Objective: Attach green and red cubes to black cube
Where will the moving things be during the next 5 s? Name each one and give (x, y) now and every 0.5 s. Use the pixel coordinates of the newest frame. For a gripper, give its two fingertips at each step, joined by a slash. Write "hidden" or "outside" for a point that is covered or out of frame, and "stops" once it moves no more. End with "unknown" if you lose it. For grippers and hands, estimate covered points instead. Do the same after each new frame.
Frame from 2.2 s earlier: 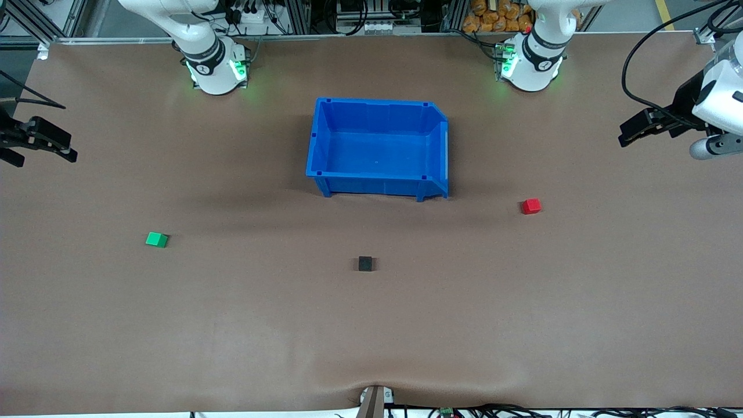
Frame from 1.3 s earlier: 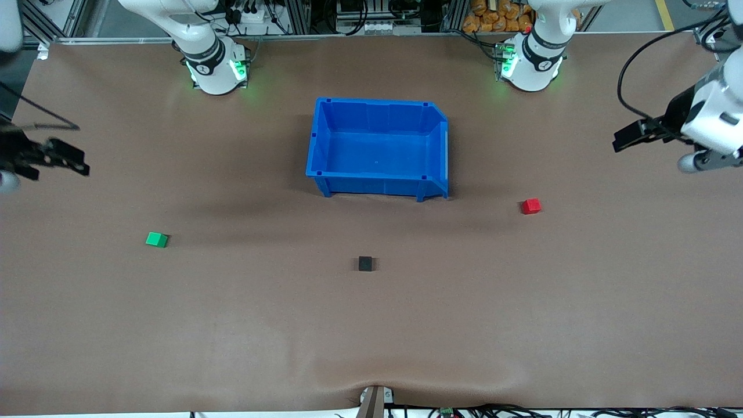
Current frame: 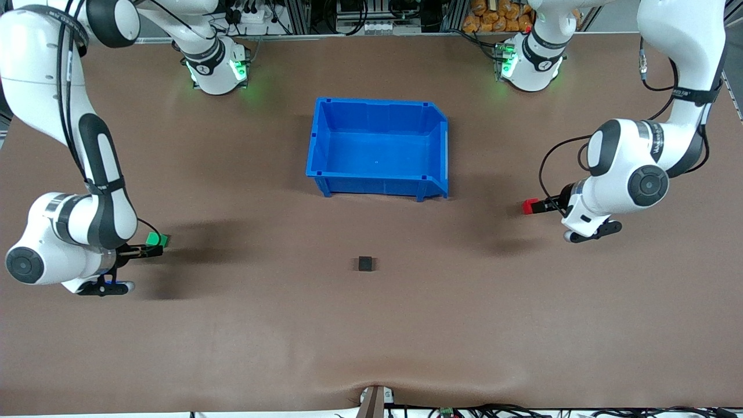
green cube: (157, 240) (157, 240) (170, 245) (213, 249) (278, 253) (323, 264) (344, 264) (353, 264) (361, 265) stops
robot's left gripper: (537, 208)/(567, 200) (531, 212)/(561, 204) (526, 213)/(555, 206) (526, 212)/(554, 205) (525, 212)/(554, 205) (525, 212)/(552, 204) (524, 212)/(552, 205) (523, 213)/(551, 205) (523, 212)/(545, 207) (528, 212)/(539, 209) (530, 219)/(541, 215)
robot's right gripper: (129, 248)/(159, 247) (146, 240)/(168, 242) (154, 240)/(166, 243) (206, 244)/(215, 253) (279, 248)/(284, 260) (325, 256)/(326, 269) (352, 255)/(352, 268) (361, 256)/(360, 269) (359, 255)/(357, 279) (303, 258)/(305, 292) (233, 272)/(252, 299)

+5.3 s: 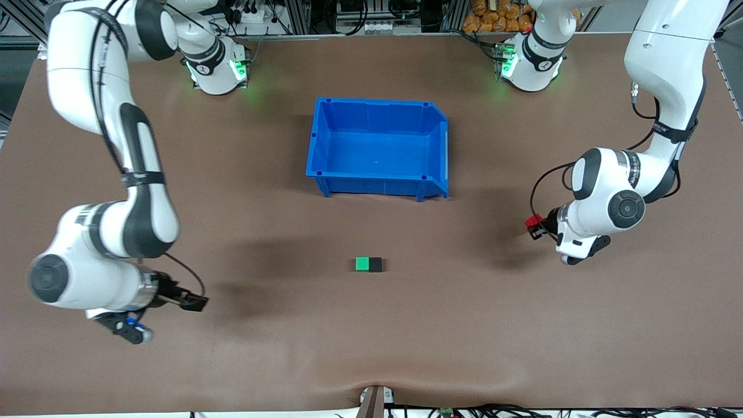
red cube: (534, 223) (512, 246) (481, 263) (447, 265) (421, 266) (412, 266) (403, 266) (395, 266) (392, 266) (388, 263) (385, 256)
robot's left gripper: (532, 231)/(543, 225) (513, 256)/(520, 245) (483, 270)/(486, 257) (439, 271)/(440, 257) (420, 272)/(421, 259) (410, 274)/(410, 262) (403, 271)/(403, 259) (396, 272)/(396, 260) (392, 271)/(392, 259) (390, 270)/(390, 257) (386, 260)/(387, 247)
robot's right gripper: (177, 285)/(205, 300) (86, 277)/(124, 284) (12, 199)/(52, 198) (60, 168)/(100, 173) (35, 163)/(77, 169) (37, 157)/(81, 162) (41, 158)/(86, 161) (33, 157)/(78, 161) stops

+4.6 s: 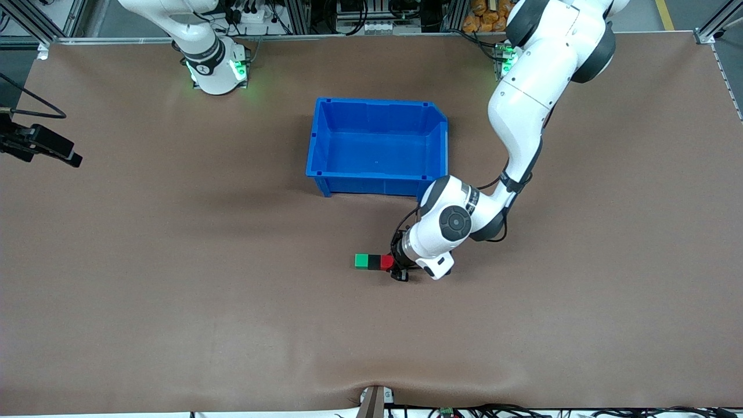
robot's left gripper: (389, 268)/(389, 255) (386, 259)/(387, 246) (387, 259)/(387, 246) (404, 271)/(406, 238) (485, 275)/(501, 242) (569, 240)/(602, 215) (609, 192)/(654, 179) (619, 145)/(664, 133) (629, 132)/(673, 119) stops

